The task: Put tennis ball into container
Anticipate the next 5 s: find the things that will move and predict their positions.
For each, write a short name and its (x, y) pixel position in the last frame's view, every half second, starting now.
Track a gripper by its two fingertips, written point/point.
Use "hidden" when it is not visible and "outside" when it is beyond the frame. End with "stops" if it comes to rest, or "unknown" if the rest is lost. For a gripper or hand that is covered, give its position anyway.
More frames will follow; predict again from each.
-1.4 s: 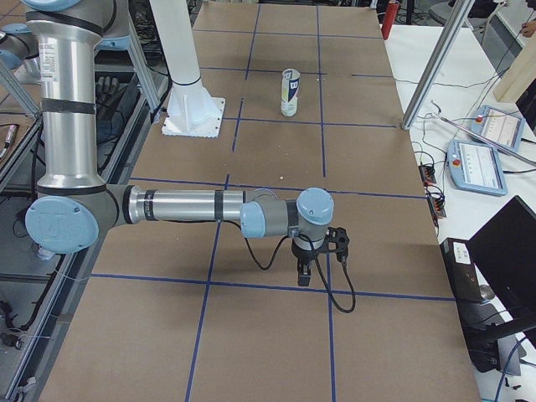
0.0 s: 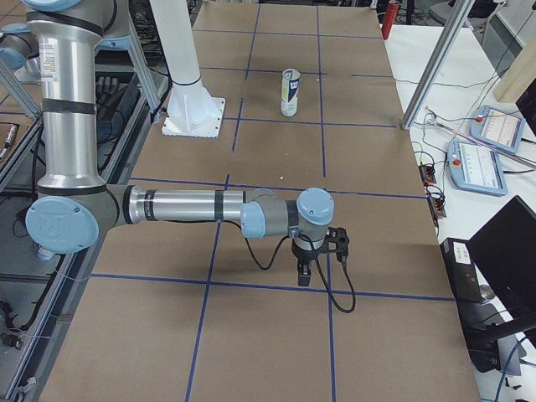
left gripper: outside outside outside (303, 71)/(303, 65) (301, 75)/(301, 69) (299, 80)/(299, 74) (296, 83)/(296, 77) (295, 82)/(295, 76) (294, 81)/(294, 75) (292, 76)/(292, 71) (290, 65)/(290, 60)

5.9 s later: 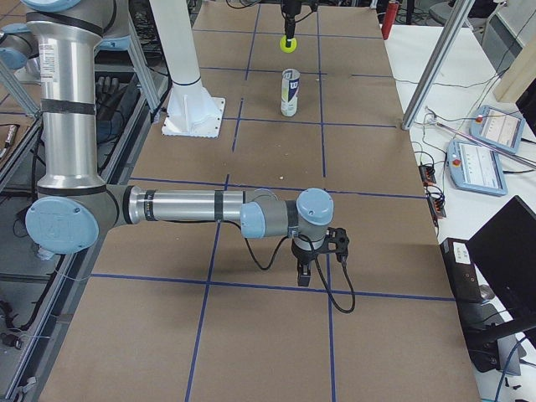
yellow tennis ball: (288, 44) (289, 54) (289, 63) (289, 72) (290, 79) stops
left gripper: (288, 47)/(288, 42) (289, 57)/(289, 51) (289, 65)/(289, 60) (288, 64)/(288, 58) (288, 63)/(288, 56) (288, 57)/(288, 51) (287, 53)/(287, 47) outside outside outside outside

